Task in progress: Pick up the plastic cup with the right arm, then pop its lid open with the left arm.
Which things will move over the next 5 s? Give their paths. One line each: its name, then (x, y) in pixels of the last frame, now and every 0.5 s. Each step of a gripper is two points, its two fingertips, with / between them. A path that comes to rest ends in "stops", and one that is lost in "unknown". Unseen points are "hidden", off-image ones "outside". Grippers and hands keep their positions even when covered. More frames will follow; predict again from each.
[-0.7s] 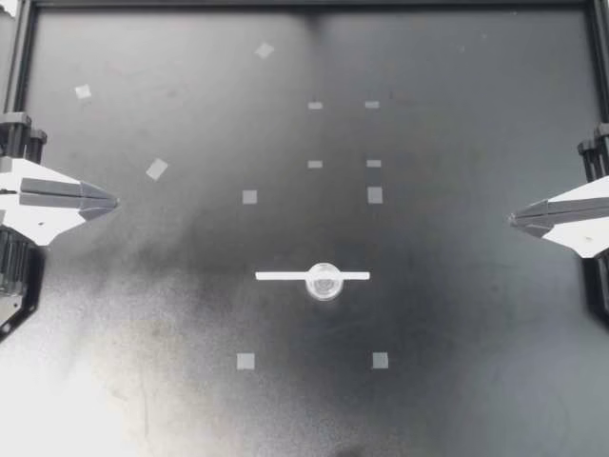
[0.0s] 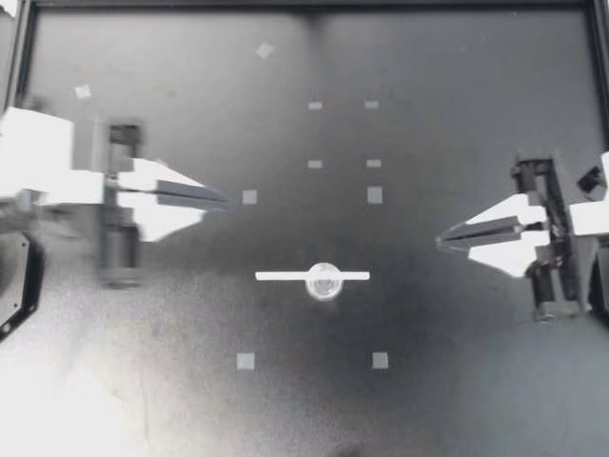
translucent plastic cup: (324, 283) (324, 283) (324, 283) (324, 283) (324, 284) (322, 288) (323, 286) (335, 264) (347, 242) (352, 226) (335, 235)
clear round plastic lid: (324, 281) (324, 281) (324, 281) (324, 281) (324, 282) (322, 286) (323, 284) (335, 261) (347, 238) (353, 222) (335, 231)
robot's left gripper: (214, 200)/(214, 200) (275, 232)/(275, 232) (291, 266)/(291, 266) (301, 270)/(301, 270) (302, 272)/(302, 272) (303, 274)/(303, 274) (304, 274)/(304, 274) (301, 273)/(301, 273) (268, 235)/(270, 242) (291, 234)/(283, 228) (297, 235)/(290, 228)
robot's right gripper: (448, 246)/(446, 228) (397, 289)/(397, 237) (361, 302)/(368, 254) (345, 306)/(354, 259) (333, 309)/(342, 262) (329, 311)/(337, 264) (325, 314)/(332, 269) (327, 308)/(331, 281) (358, 292)/(354, 258) (355, 245)/(354, 209) (342, 252)/(339, 215)

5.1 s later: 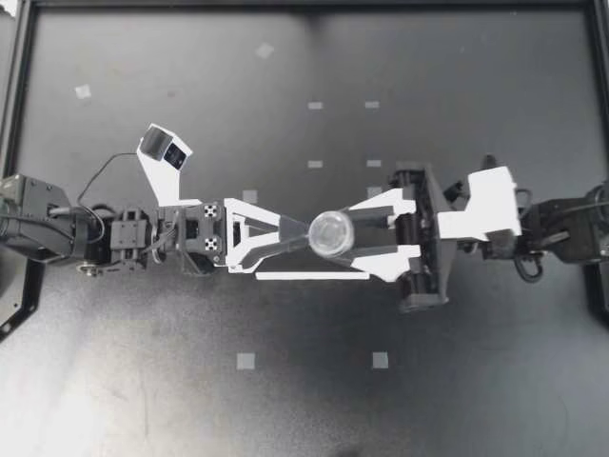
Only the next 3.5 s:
translucent plastic cup: (331, 236) (348, 258) (371, 239) (368, 241) (366, 243) stops
clear round plastic lid: (331, 232) (334, 226) (336, 210) stops
robot's left gripper: (297, 236)/(290, 228) (290, 217)/(279, 218) (256, 189)/(252, 236) (270, 201)/(273, 251) stops
robot's right gripper: (335, 255)/(332, 219) (347, 276)/(345, 245) (368, 261)/(364, 225) (365, 264)/(361, 230) stops

